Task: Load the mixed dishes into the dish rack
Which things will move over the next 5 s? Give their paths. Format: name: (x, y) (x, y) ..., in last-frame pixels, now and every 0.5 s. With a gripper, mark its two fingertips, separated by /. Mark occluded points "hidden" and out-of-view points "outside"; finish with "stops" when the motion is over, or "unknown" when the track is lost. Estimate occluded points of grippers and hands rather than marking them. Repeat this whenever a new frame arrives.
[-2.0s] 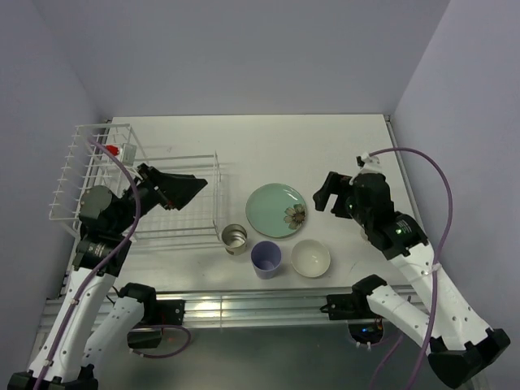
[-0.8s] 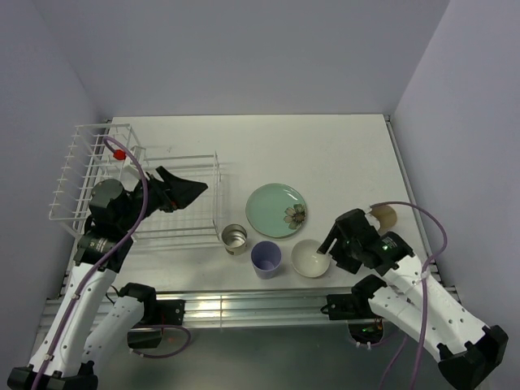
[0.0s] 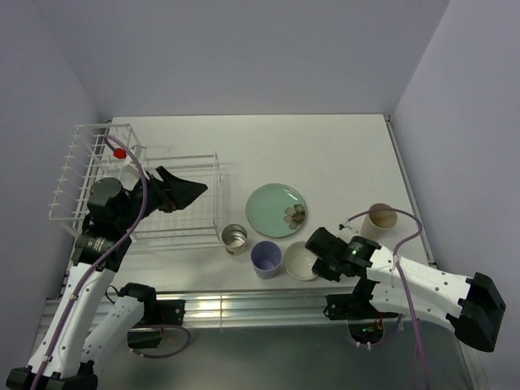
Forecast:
beige bowl with white interior: (303, 261) (299, 232) (274, 212) (259, 214) (254, 211) (251, 208) (248, 208) (231, 205) (217, 203) (207, 201) (199, 200)
robot's left gripper: (191, 187)/(205, 185) (210, 193)/(224, 192) (227, 201)/(236, 204) (235, 206)/(245, 209) (238, 206)/(250, 209) (243, 206)/(251, 208) (242, 207)/(250, 208) (224, 206)/(236, 206) (199, 204)/(211, 202) (194, 204)/(205, 201) (192, 203)/(203, 200)
robot's right gripper: (317, 272)/(317, 272) (316, 240)/(316, 240) (282, 213)/(283, 213) (269, 212)/(270, 212) (266, 208)/(267, 208) (261, 203)/(262, 203) (260, 202)/(261, 201) (242, 200)/(243, 200) (217, 197)/(218, 197) (204, 191)/(212, 187) (206, 193)/(218, 186)

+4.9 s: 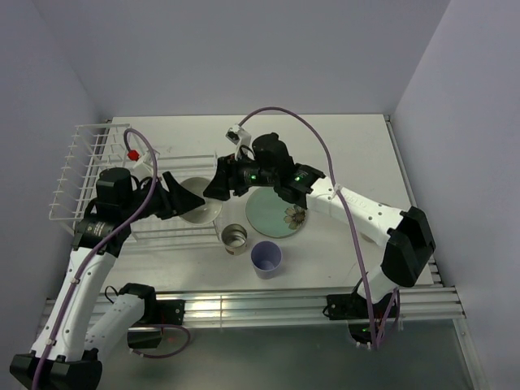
beige bowl with white interior: (199, 200) (197, 199) (197, 193) (195, 185) (196, 185) (195, 185) (195, 185) (194, 186) (194, 188) (196, 186) (200, 180)
robot's left gripper: (193, 203)/(203, 200) (192, 202)/(202, 199) (199, 194)/(204, 191) (200, 186)/(204, 183) (201, 187)/(204, 183) (201, 187)/(204, 183) (200, 187)/(204, 184) (199, 188)/(204, 184) (199, 190)/(205, 186) (195, 190)/(202, 187) (192, 195)/(200, 192)
robot's right gripper: (204, 192)/(217, 186) (208, 189)/(222, 181) (218, 189)/(222, 186) (219, 186)/(216, 185) (210, 190)/(208, 192) (208, 187)/(204, 190) (206, 187)/(203, 190) (205, 188)/(203, 190) (204, 189)/(202, 191) (207, 186)/(206, 189) (212, 180)/(211, 184)

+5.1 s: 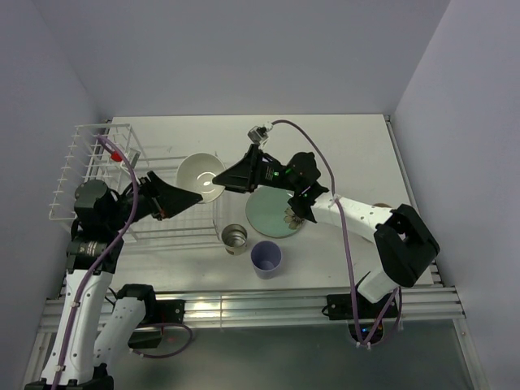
beige bowl with white interior: (201, 178) (194, 176) (188, 178) (177, 186) (173, 193) (172, 196) (174, 197) hidden (177, 185) (181, 182) (186, 176)
robot's left gripper: (191, 197)/(201, 195) (179, 205)/(194, 204) (159, 201)/(178, 202) (144, 194)/(167, 193) (142, 194)/(165, 192) (143, 194)/(166, 193) (146, 196)/(169, 193) (146, 195)/(169, 193) (148, 195)/(170, 193) (151, 196)/(173, 193) (152, 195)/(174, 194)
robot's right gripper: (213, 179)/(212, 183) (204, 175)/(208, 180) (195, 176)/(204, 180) (176, 188)/(190, 186) (169, 197)/(186, 191) (170, 201)/(188, 190) (173, 202)/(190, 187) (180, 195)/(195, 178) (176, 197)/(184, 179) (182, 192)/(187, 175) (186, 187)/(193, 170)

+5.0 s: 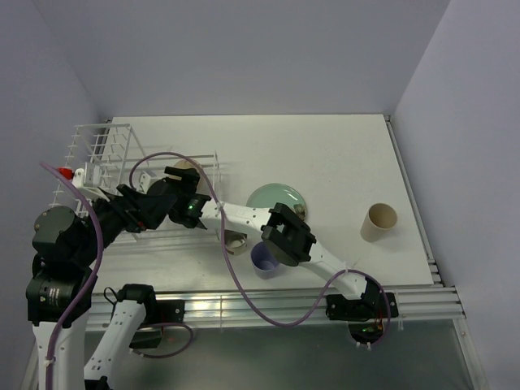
beige bowl with white interior: (186, 176) (186, 176) (187, 177) (186, 179) (184, 180) (185, 180) (184, 181) (182, 181) (181, 182) (176, 183) (163, 184)
robot's left gripper: (152, 195)/(174, 194) (154, 195)/(175, 194) (154, 195)/(176, 194) (154, 195)/(176, 194) (154, 195)/(176, 194) (154, 194)/(175, 192) (154, 180)/(166, 180) (150, 171)/(150, 171) (146, 174)/(146, 174) stops
robot's right gripper: (186, 187)/(193, 170) (185, 187)/(192, 170) (183, 190)/(191, 170) (181, 194)/(190, 172) (179, 197)/(187, 175) (174, 195)/(186, 173) (179, 183)/(196, 169) (195, 177)/(195, 177) (197, 170)/(197, 170) (190, 175)/(190, 175) (169, 194)/(169, 194)

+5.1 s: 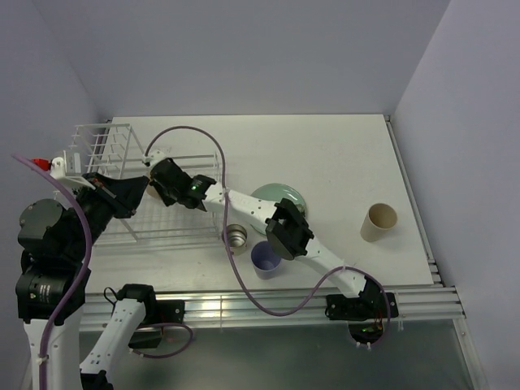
beige bowl with white interior: (161, 184) (157, 184) (150, 184) (144, 184) stops
cream metal cup with brown band: (234, 239) (234, 239) (234, 239) (234, 239) (234, 239) (234, 239) (234, 239) (235, 239) (237, 239) (246, 206) (242, 188)
robot's left gripper: (146, 176)/(146, 176) (150, 178)/(150, 178) (150, 178)/(150, 178) (153, 179)/(153, 179) (152, 180)/(153, 180) (165, 195)/(178, 194) (179, 204)/(190, 202) (179, 206)/(191, 204) (180, 208)/(193, 206) (190, 200)/(203, 204) (203, 185)/(207, 187)
robot's right gripper: (165, 194)/(165, 194) (175, 184)/(175, 184) (168, 172)/(168, 172) (148, 184)/(148, 184) (181, 176)/(181, 176) (231, 184)/(246, 179) (254, 221)/(268, 217) (241, 233)/(254, 228) (248, 232)/(248, 232) (259, 202)/(259, 202) (247, 186)/(247, 186)

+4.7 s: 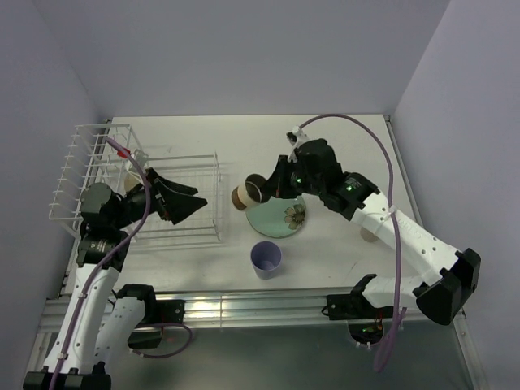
cream metal cup with brown band: (250, 193) (236, 184) (232, 183) (228, 176) (224, 169) (222, 160) (206, 158) (189, 166) (172, 174) stops
robot's left gripper: (196, 189)/(206, 199) (206, 183)/(207, 183) (208, 177)/(200, 175) (215, 179)/(212, 173) (218, 176)/(217, 170) (218, 170)/(219, 165) (179, 162)/(196, 151) (169, 169)/(190, 162) (158, 176)/(178, 169) stops
robot's right gripper: (262, 189)/(262, 189) (241, 182)/(241, 182) (240, 187)/(240, 187) (234, 176)/(234, 176) (232, 172)/(232, 172) (235, 158)/(244, 173) (281, 173)/(302, 181) (299, 194)/(322, 196) (295, 217)/(317, 215) (278, 239)/(300, 233) (274, 253)/(295, 245)

